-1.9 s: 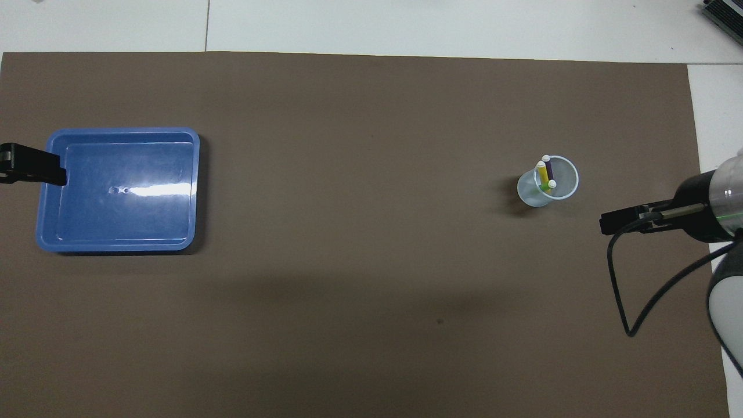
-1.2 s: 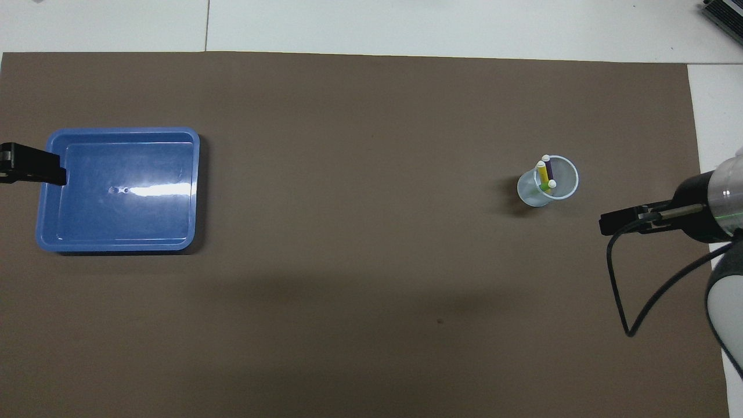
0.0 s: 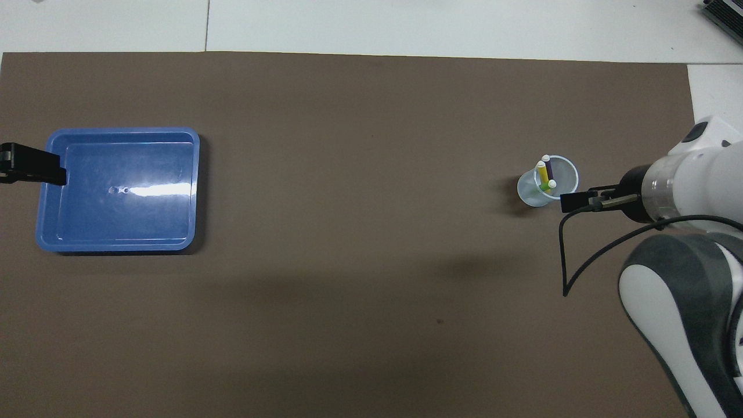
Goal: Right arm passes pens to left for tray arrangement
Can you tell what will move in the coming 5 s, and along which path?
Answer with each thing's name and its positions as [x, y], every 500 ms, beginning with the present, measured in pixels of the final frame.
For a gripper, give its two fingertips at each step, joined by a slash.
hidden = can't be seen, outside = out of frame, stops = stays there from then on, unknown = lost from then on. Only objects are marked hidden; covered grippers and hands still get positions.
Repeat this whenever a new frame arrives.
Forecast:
green pen: [544, 188] [544, 188] [544, 188] [544, 188] [544, 188] [548, 186] [561, 184] [579, 190] [580, 223] [549, 256] [520, 268]
robot's left gripper: [57, 176]/outside [57, 176]/outside [57, 176]/outside [57, 176]/outside [57, 176]/outside [57, 176]/outside [52, 179]/outside [67, 173]/outside [67, 173]/[1, 180] [92, 194]/[34, 221] [128, 213]/[81, 254]
robot's right gripper: [617, 195]/[564, 202] [586, 166]/[539, 172] [572, 169]/[531, 174] [559, 180]/[532, 183] [551, 185]/[540, 186] [552, 184]/[544, 185] [575, 178]/[567, 179] [601, 180]/[592, 181] [615, 213]/[604, 216] [573, 247]/[563, 250] [553, 266]/[542, 267]

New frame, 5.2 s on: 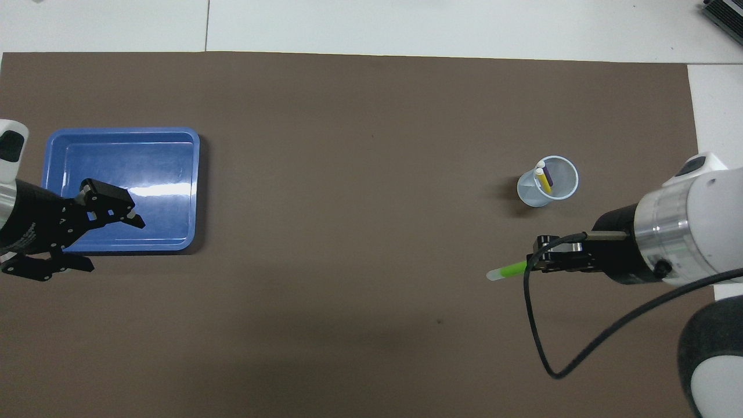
green pen: [512, 269] [462, 254] [405, 222] [365, 191] [337, 175] [306, 175] [284, 188] [276, 202] [274, 208] [271, 213] [268, 215]
robot's left gripper: [137, 222]/[89, 262] [142, 215]/[99, 260] [168, 203]/[144, 265] [190, 183]/[177, 248] [219, 158]/[215, 222] [288, 196]/[278, 257] [278, 194]/[272, 254] [226, 174]/[230, 230] [232, 177]/[235, 231] [254, 182]/[257, 231] [266, 189]/[269, 228]
robot's right gripper: [542, 265]/[531, 264] [492, 254]/[482, 250] [433, 230]/[425, 223] [380, 196]/[375, 186] [365, 182]/[364, 170] [323, 174]/[324, 162] [296, 193]/[297, 180] [294, 212]/[294, 200] [294, 212]/[294, 200] [293, 215]/[293, 202] [285, 221]/[285, 209]

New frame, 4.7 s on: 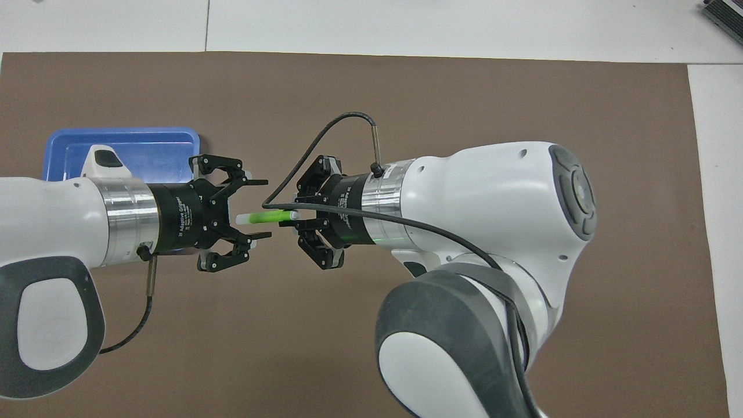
green pen: [267, 217] [268, 214] [267, 215] [266, 216] [254, 224] [217, 246] [171, 263] [125, 261] [109, 248] [116, 230] [133, 210]
robot's left gripper: [261, 182]/[265, 230] [263, 188]/[266, 229] [267, 206]/[268, 217] [267, 206]/[267, 217] [255, 212]/[254, 223] [224, 224]/[221, 234] [182, 247]/[177, 254] [126, 246]/[119, 250] [117, 233]/[109, 236] [120, 221]/[113, 223] [148, 200]/[140, 201]
robot's right gripper: [285, 222]/[285, 210] [285, 219]/[285, 206] [285, 220]/[285, 207] [285, 220]/[285, 207] [325, 261]/[311, 208] [418, 259]/[388, 201] [491, 238]/[446, 203] [518, 215]/[470, 198] [548, 195]/[504, 186] [565, 180]/[528, 173] [565, 179]/[534, 172]

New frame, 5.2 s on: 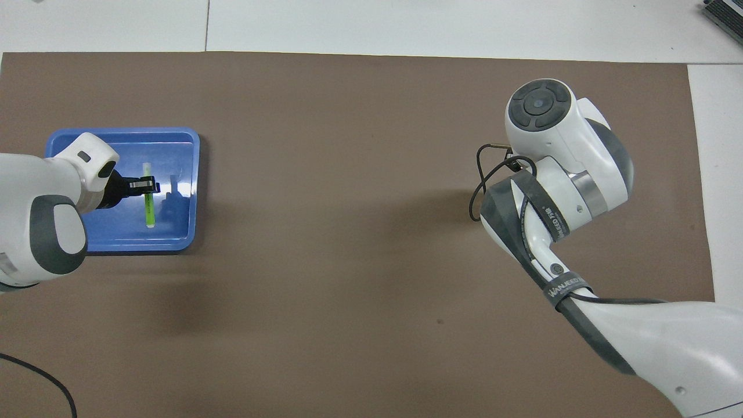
green pen: [150, 196] [153, 188] [159, 193] [161, 194] stops
robot's left gripper: [155, 186]/[148, 187] [160, 179]/[153, 180] [166, 184]/[160, 185] [171, 184]/[157, 186] [179, 183]/[143, 187] [175, 181]/[139, 186] [170, 179]/[133, 184] [168, 178]/[130, 182] [163, 170]/[125, 170] [169, 179]/[132, 182] [178, 185]/[142, 191]
robot's right gripper: [560, 179]/[532, 174] [558, 176]/[531, 171] [554, 176]/[529, 171] [547, 175]/[535, 172] [545, 171]/[536, 169] [544, 171]/[535, 169] [544, 166]/[534, 165] [542, 174]/[532, 173] [546, 182]/[535, 182] [546, 196]/[534, 198] [545, 205]/[533, 205]

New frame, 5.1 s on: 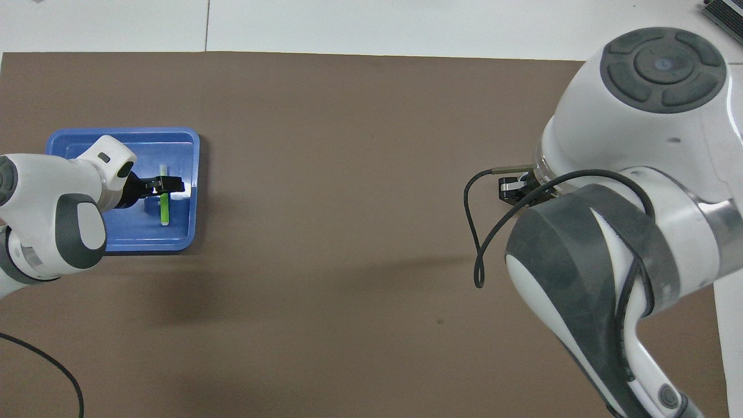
yellow pen: hidden [493, 214] [472, 209] [455, 195] [437, 180] [407, 173] [379, 174] [353, 172] [327, 171] [316, 174] [306, 170]
robot's left gripper: [180, 185]/[144, 192] [182, 188]/[146, 194] [184, 194]/[149, 200] [185, 195]/[149, 201] [185, 196]/[149, 202] [185, 196]/[149, 202] [181, 193]/[145, 199] [158, 161]/[120, 173] [142, 158]/[102, 183] [122, 155]/[79, 181] [135, 168]/[95, 196]
robot's right gripper: [544, 205]/[531, 205] [507, 208]/[495, 208] [486, 203]/[475, 201] [470, 189]/[459, 186] [452, 176]/[442, 171] [421, 168]/[412, 160] [397, 168]/[389, 158] [378, 166]/[371, 156] [347, 172]/[339, 162] [331, 179]/[324, 168] [322, 171]/[316, 160]

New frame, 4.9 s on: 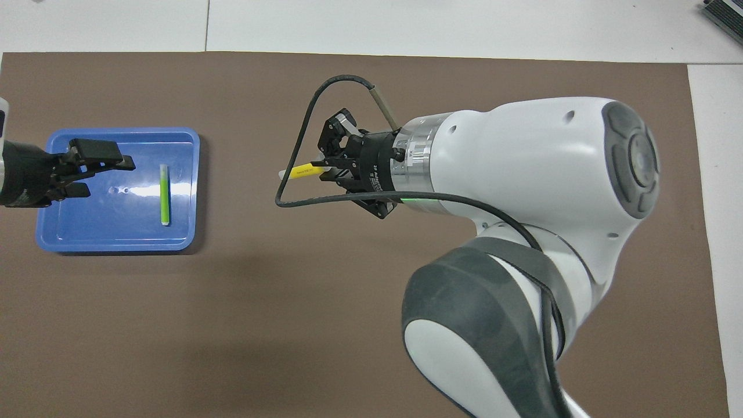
yellow pen: [308, 171] [300, 168] [282, 175] [280, 180] [278, 181] [277, 181] [274, 183] [250, 195] [216, 221] [147, 223] [116, 208]
robot's left gripper: [128, 162]/[85, 187] [162, 154]/[147, 206] [204, 125]/[213, 180] [242, 134]/[253, 189] [264, 152]/[271, 201] [277, 174]/[278, 185] [275, 175]/[276, 186] [250, 184]/[250, 195] [222, 207]/[218, 215] [147, 215]/[140, 218] [125, 199]/[118, 200]
robot's right gripper: [324, 173]/[318, 162] [316, 170]/[310, 159] [301, 176]/[295, 165] [299, 181]/[293, 170] [299, 182]/[292, 171] [298, 183]/[292, 172] [299, 189]/[291, 174] [327, 225]/[294, 175] [384, 227]/[338, 186] [495, 204]/[441, 196] [553, 183]/[499, 198]

